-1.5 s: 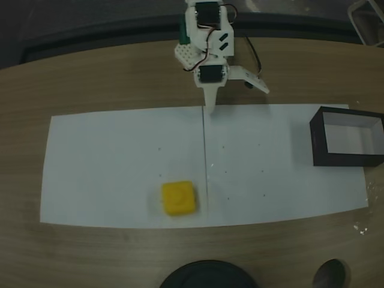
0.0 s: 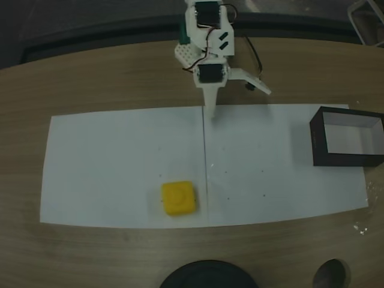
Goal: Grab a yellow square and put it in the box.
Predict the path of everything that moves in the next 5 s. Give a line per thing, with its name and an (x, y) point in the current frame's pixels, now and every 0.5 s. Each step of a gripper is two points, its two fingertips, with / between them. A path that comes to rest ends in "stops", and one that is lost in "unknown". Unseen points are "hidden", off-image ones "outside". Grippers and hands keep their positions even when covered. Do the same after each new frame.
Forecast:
yellow cube: (179, 198) (179, 198) (179, 198) (179, 198) (179, 196) (222, 186) (306, 153) (358, 101) (368, 101) (369, 112) (371, 113)
white robot gripper: (210, 115)/(210, 118) (200, 117)/(199, 120) (181, 180)/(180, 188) (177, 187)/(173, 213) (177, 181)/(173, 213) (221, 174)/(223, 201) (303, 148)/(317, 168) (348, 101)/(371, 106) (357, 101)/(381, 105) (358, 111)/(381, 116) (358, 108)/(383, 112)

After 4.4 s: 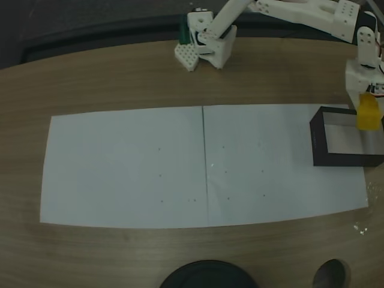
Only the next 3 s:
yellow cube: (368, 112) (370, 113) (362, 125) (348, 142) stops
white robot gripper: (358, 111)/(380, 116) (358, 109)/(382, 113) (356, 108)/(375, 111) (334, 107)/(343, 109) (287, 100)/(292, 102) (240, 93)/(242, 95) (211, 88)/(211, 91)

